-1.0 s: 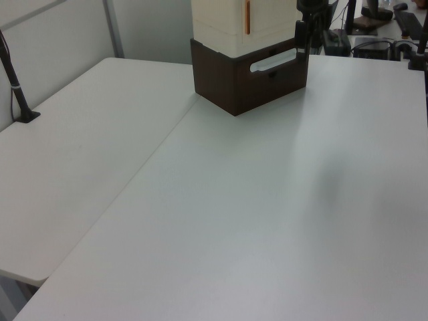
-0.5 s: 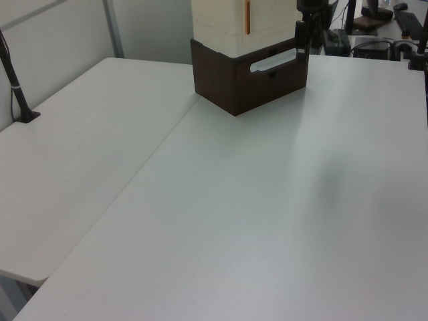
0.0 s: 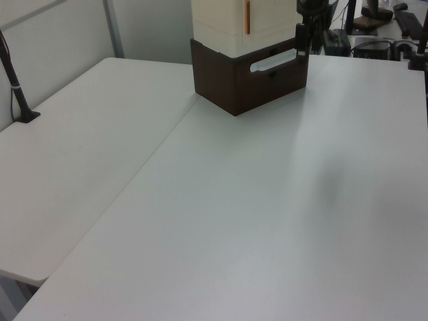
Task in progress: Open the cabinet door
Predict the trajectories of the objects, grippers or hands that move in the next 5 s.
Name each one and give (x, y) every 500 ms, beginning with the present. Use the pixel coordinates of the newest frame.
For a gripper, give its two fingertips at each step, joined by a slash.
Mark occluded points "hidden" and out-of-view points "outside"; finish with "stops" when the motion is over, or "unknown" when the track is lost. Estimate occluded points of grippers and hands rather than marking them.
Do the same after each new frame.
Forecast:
cream cabinet door with orange handle: (270, 13) (270, 13) (270, 13) (270, 13) (270, 13) (270, 13) (270, 13) (270, 13) (271, 14) (277, 16) (286, 17)
gripper: (315, 51)/(303, 64) (315, 48)/(301, 60) (297, 29)/(276, 37) (285, 13)/(264, 20) (272, 16)/(252, 24) (262, 8)/(244, 15) (257, 9)/(243, 13) (251, 11)/(245, 13) (251, 12)/(247, 13) (264, 16)/(260, 18) (307, 21)/(288, 31)

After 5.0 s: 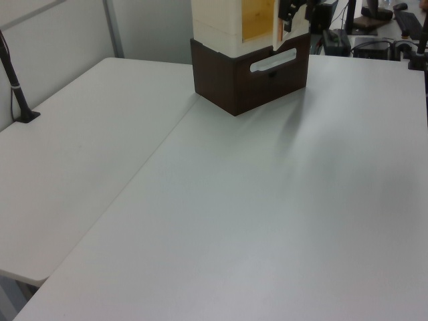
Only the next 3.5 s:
cream cabinet door with orange handle: (287, 17) (292, 18) (297, 18) (312, 17) (336, 12) (339, 11) (333, 14) (331, 15)
gripper: (309, 20)/(290, 31) outside outside (294, 5)/(275, 15) (312, 7)/(296, 20) (307, 18)/(292, 29) (305, 40)/(292, 53) (311, 48)/(298, 61)

